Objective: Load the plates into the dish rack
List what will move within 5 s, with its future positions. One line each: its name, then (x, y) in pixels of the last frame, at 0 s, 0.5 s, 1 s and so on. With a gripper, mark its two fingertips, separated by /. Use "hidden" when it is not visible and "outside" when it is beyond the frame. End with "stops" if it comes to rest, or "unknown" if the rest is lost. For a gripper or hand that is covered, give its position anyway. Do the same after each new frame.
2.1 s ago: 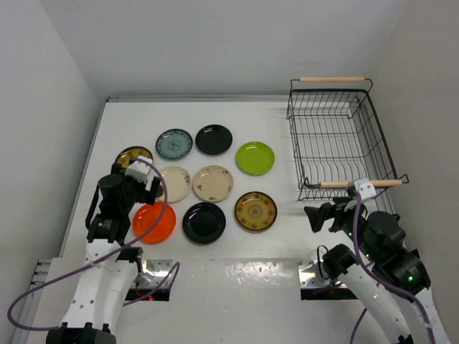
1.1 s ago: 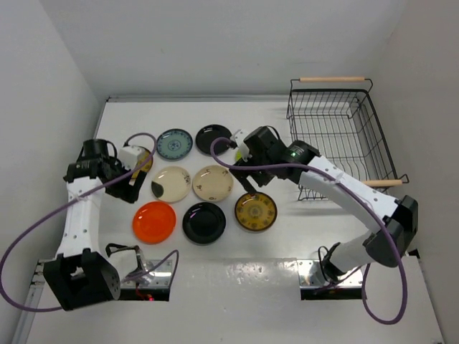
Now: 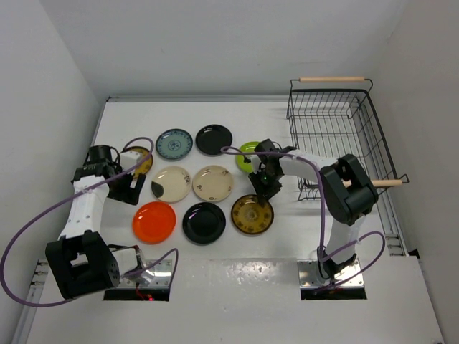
yellow patterned plate: (252, 214) (244, 189) (329, 115) hidden hidden (362, 159) (364, 162) (366, 162) (366, 162) hidden (366, 162)
yellow patterned plate: (133, 163) (133, 163) (133, 163) (133, 163) (133, 163) (133, 163) (133, 163) (133, 163) (133, 163) (133, 163) (141, 124)
robot's left gripper: (115, 194)/(137, 202) (109, 176)/(132, 183) (116, 141)/(137, 150) (121, 148)/(140, 156) (121, 147)/(140, 154) (120, 147)/(140, 154) (119, 147)/(140, 154) (101, 149)/(121, 147) (114, 162)/(128, 160) (118, 163)/(118, 163) (123, 113)/(123, 113)
robot's right gripper: (260, 203)/(264, 200) (259, 176)/(259, 175) (346, 107)/(347, 107) (383, 134)/(384, 134) (381, 151)/(382, 151) (378, 155)/(379, 155) (367, 162)/(381, 159) (371, 130)/(403, 130) (341, 119)/(375, 117) (310, 124)/(341, 116) (247, 142)/(267, 130)

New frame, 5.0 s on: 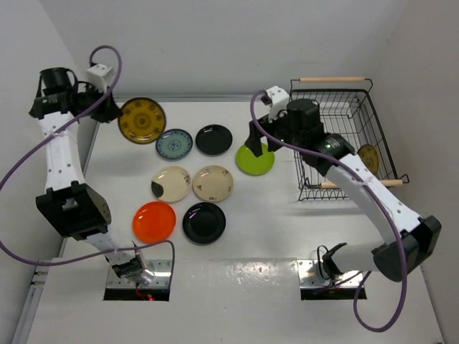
yellow patterned plate: (142, 120) (195, 138) (254, 115) (335, 138) (358, 156) (360, 161) stops
robot's left gripper: (123, 113)/(123, 113) (187, 126)/(187, 126) (163, 113)/(179, 126) (135, 148)/(147, 153) (126, 157)/(137, 162) (126, 160)/(137, 165) (124, 161)/(139, 168) (128, 168)/(143, 175) (134, 182)/(146, 190) (117, 187)/(134, 191) (112, 190)/(130, 195)
robot's right gripper: (246, 142)/(267, 130) (213, 140)/(227, 134) (250, 124)/(251, 124) (361, 131)/(363, 131) (368, 148)/(370, 148) (367, 165)/(369, 164) (359, 167)/(372, 165) (361, 149)/(389, 146) (300, 127)/(320, 124) (219, 203)/(230, 198) (215, 221)/(223, 218)

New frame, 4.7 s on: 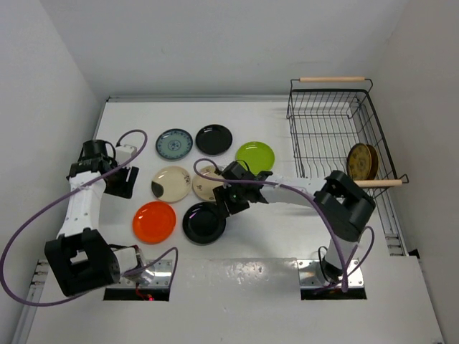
black plate: (204, 223) (202, 228) (272, 155) (334, 132) (352, 156) (352, 163) stops
black plate: (214, 140) (214, 140) (214, 140) (214, 140) (214, 140) (214, 140) (214, 140) (214, 140) (216, 142) (218, 144) (227, 128)
robot's left gripper: (113, 190)/(131, 195) (112, 191)/(130, 195) (112, 182)/(130, 187) (116, 177)/(133, 181) (117, 174)/(134, 178) (118, 174)/(134, 178) (145, 138)/(160, 146) (198, 125)/(210, 131) (201, 130)/(211, 134) (207, 135)/(208, 136) (207, 99)/(208, 99)
robot's right gripper: (219, 217)/(230, 212) (219, 222)/(220, 222) (245, 144)/(246, 143) (371, 128)/(371, 127) (372, 149)/(372, 149) (363, 161)/(368, 159) (352, 144)/(379, 140) (339, 126)/(368, 126) (326, 126)/(355, 125) (318, 125)/(347, 122) (271, 126)/(294, 119)

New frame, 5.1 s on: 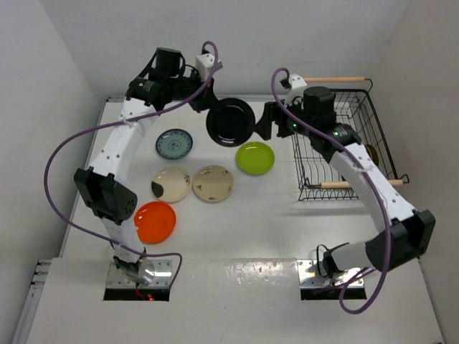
black plate: (230, 123) (230, 138) (331, 102) (342, 138) (347, 164) (347, 165) (347, 165) (347, 165) (347, 165) (347, 165) hidden
cream floral plate: (213, 183) (213, 183) (213, 183) (213, 183) (213, 183) (213, 183) (213, 183) (212, 184) (210, 184) (289, 128) (331, 133)
robot's left gripper: (219, 103)/(219, 104) (213, 114)/(221, 125) (166, 116)/(185, 127) (165, 139)/(183, 148) (164, 140)/(182, 150) (159, 140)/(178, 150) (120, 150)/(138, 154) (115, 176)/(128, 178) (113, 176)/(126, 178) (114, 175)/(127, 177) (118, 177)/(134, 181)
robot's right gripper: (254, 127)/(274, 120) (242, 139)/(243, 138) (351, 101)/(352, 101) (363, 149)/(364, 149) (354, 163)/(356, 163) (344, 150)/(367, 146) (260, 130)/(278, 127) (227, 173)/(240, 173) (229, 181)/(230, 181) (281, 109)/(282, 108) (354, 146)/(355, 146)

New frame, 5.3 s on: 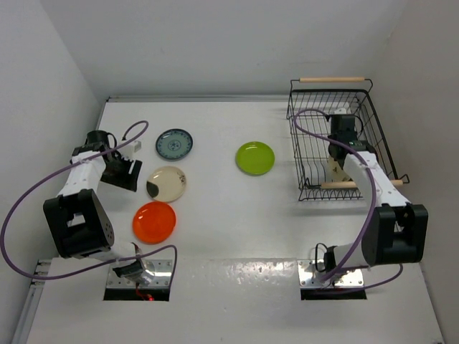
cream plate with dark patch: (166, 184) (166, 184) (166, 184) (166, 184) (166, 184) (173, 185) (198, 172) (218, 156) (288, 129) (331, 148) (332, 164)
robot's left gripper: (120, 185)/(136, 190) (121, 187)/(137, 193) (122, 191)/(138, 197) (129, 195)/(144, 202) (140, 175)/(155, 178) (159, 178)/(159, 178) (180, 152)/(180, 152) (201, 145)/(201, 145) (153, 145)/(166, 159) (134, 190)/(146, 201) (128, 200)/(141, 210)
robot's right gripper: (354, 153)/(355, 152) (355, 154)/(356, 154) (358, 155)/(359, 155) (346, 164)/(355, 161) (341, 151)/(365, 145) (337, 134)/(364, 128) (264, 148)/(287, 134) (228, 159)/(229, 159) (306, 113)/(307, 113) (342, 153)/(343, 153) (340, 168)/(342, 167)

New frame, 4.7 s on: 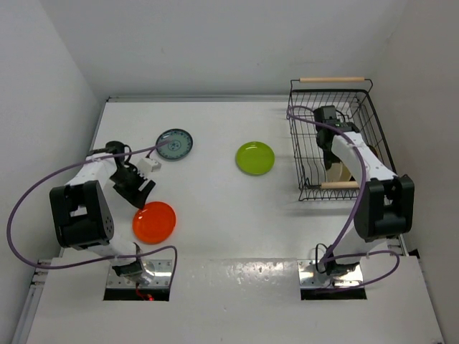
lime green plate: (255, 158) (255, 158) (255, 158) (255, 158) (255, 158) (249, 154) (242, 138) (304, 120) (329, 150) (328, 166) (327, 168)
robot's left gripper: (131, 198)/(143, 208) (128, 200)/(141, 210) (123, 189)/(138, 198) (123, 180)/(139, 187) (123, 180)/(140, 186) (123, 181)/(140, 187) (122, 181)/(138, 188) (120, 179)/(137, 186) (119, 179)/(137, 186) (119, 179)/(136, 186) (128, 188)/(142, 197)
robot's right gripper: (342, 160)/(344, 160) (337, 168)/(343, 167) (320, 125)/(341, 122) (255, 154)/(273, 158) (259, 158)/(272, 170) (265, 163)/(268, 166) (256, 139)/(256, 140) (337, 91)/(338, 91) (343, 144)/(344, 144) (340, 153)/(341, 152) (331, 156)/(341, 151)

